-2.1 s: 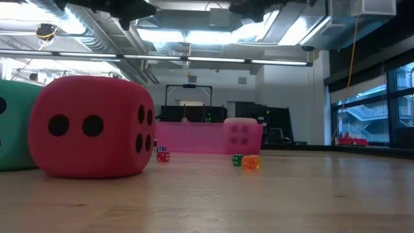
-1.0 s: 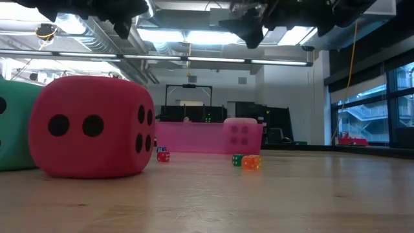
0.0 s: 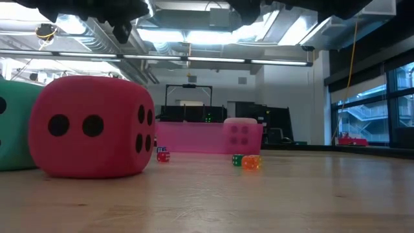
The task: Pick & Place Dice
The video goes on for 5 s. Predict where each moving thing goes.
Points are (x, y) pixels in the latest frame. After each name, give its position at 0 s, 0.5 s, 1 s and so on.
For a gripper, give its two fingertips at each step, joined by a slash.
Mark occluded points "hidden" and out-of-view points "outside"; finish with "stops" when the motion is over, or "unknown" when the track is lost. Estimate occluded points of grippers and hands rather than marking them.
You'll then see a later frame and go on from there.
large red foam die: (92, 127) (92, 127) (92, 127) (92, 127) (92, 127) (92, 127) (92, 127) (92, 127) (90, 125) (86, 120) (85, 117)
robot's left gripper: (147, 11)/(146, 8) (147, 13)/(146, 10) (144, 15)/(143, 12) (143, 14)/(142, 11) (143, 16)/(141, 13) (126, 12)/(124, 10) outside outside outside outside outside
robot's right gripper: outside outside outside outside outside (176, 9)/(175, 41) (160, 24)/(166, 60) (110, 26)/(127, 71) (93, 72)/(125, 100) (78, 64)/(121, 102) (85, 71)/(121, 106)

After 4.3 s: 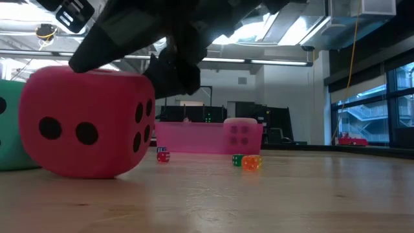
large red foam die: (87, 122) (85, 118) (84, 114) (82, 111) (131, 47) (184, 45) (210, 67) (202, 72) (202, 92) (203, 105) (203, 114)
robot's left gripper: outside outside outside outside outside outside outside outside (94, 1)/outside stops
robot's right gripper: (81, 68)/(121, 105) (81, 68)/(124, 106) (91, 76)/(118, 102) (104, 55)/(119, 79) (136, 8)/(145, 30) (199, 16)/(206, 21) (207, 54)/(212, 53) (201, 60)/(205, 61) (201, 81)/(204, 85) (201, 90)/(203, 94) (202, 100)/(204, 104)

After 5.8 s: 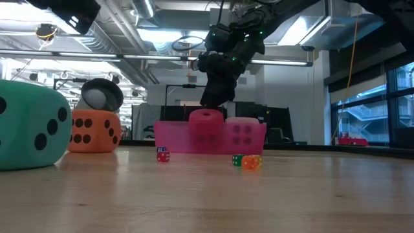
large red foam die: (206, 128) (207, 129) (205, 134) (205, 134) (205, 134) (205, 134) (205, 134) (205, 134) (204, 134) (201, 131) (196, 133)
small blue die: (162, 151) (162, 151) (162, 151) (162, 151) (162, 151) (162, 151) (162, 151) (162, 151) (162, 151) (153, 152) (151, 152)
robot's right gripper: (201, 104)/(205, 111) (201, 102)/(205, 112) (203, 106)/(206, 112) (200, 105)/(203, 110) (201, 107)/(204, 110) (202, 108)/(206, 107) (206, 109)/(207, 109) (209, 114)/(209, 114) (209, 125)/(209, 125) (207, 118)/(207, 118) (207, 116)/(207, 116)

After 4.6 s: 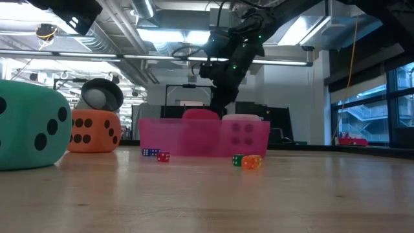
large red foam die: (201, 130) (195, 133) (188, 134) (186, 134) (186, 134) (186, 134) (186, 134) (186, 134) (187, 134) (191, 134) (193, 134)
robot's left gripper: (98, 7)/(96, 6) (99, 8)/(97, 7) (99, 8)/(97, 6) (99, 8)/(97, 6) (107, 14)/(106, 12) (115, 12)/(115, 11) (113, 28)/(113, 27) (159, 83)/(158, 82) (190, 125)/(190, 125) (206, 134)/(206, 135) (211, 121)/(212, 121)
robot's right gripper: (208, 117)/(208, 117) (207, 120)/(207, 120) (200, 120)/(200, 120) (199, 119)/(199, 119) (206, 109)/(206, 109) (218, 40)/(218, 40) (242, 20)/(242, 20) (244, 17)/(244, 17) outside outside outside

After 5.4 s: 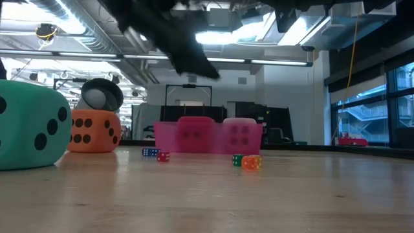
large green foam die: (21, 125) (21, 125) (21, 125) (21, 125) (21, 125) (21, 125) (21, 125) (20, 125) (18, 124) (6, 118) (2, 120)
robot's left gripper: (214, 77)/(214, 77) (147, 52)/(146, 46) (149, 55)/(143, 35) (166, 43)/(162, 22) (163, 39)/outside (165, 22)/outside (114, 28)/outside (62, 74)/(23, 41) (46, 108)/(1, 86) (33, 77)/outside (20, 105)/outside
robot's right gripper: outside outside outside outside outside outside outside outside outside (254, 0)/(254, 1) (254, 0)/(254, 1)

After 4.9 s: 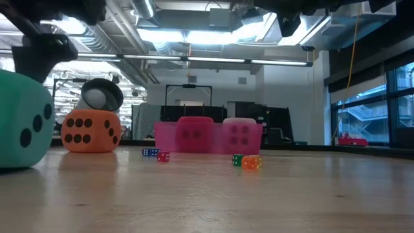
large green foam die: (3, 119) (1, 124) (3, 123) (5, 123) (5, 123) (5, 123) (5, 123) (12, 97) (49, 47) (156, 52) (188, 66)
robot's left gripper: (23, 99)/outside (18, 117)/outside (27, 118)/outside (30, 118)/outside (29, 118)/outside (26, 118)/outside (21, 116)/outside (33, 97)/outside (78, 60)/(51, 19) (157, 54)/(153, 39) (179, 64)/(185, 59)
robot's right gripper: (254, 0)/(254, 1) (254, 0)/(254, 1) (254, 0)/(254, 1) (254, 0)/(254, 1) (254, 0)/(254, 1) (254, 0)/(254, 1) (254, 0)/(254, 1) (254, 0)/(254, 1) (254, 1)/(254, 2) (254, 1)/(254, 2) (252, 9)/(252, 9)

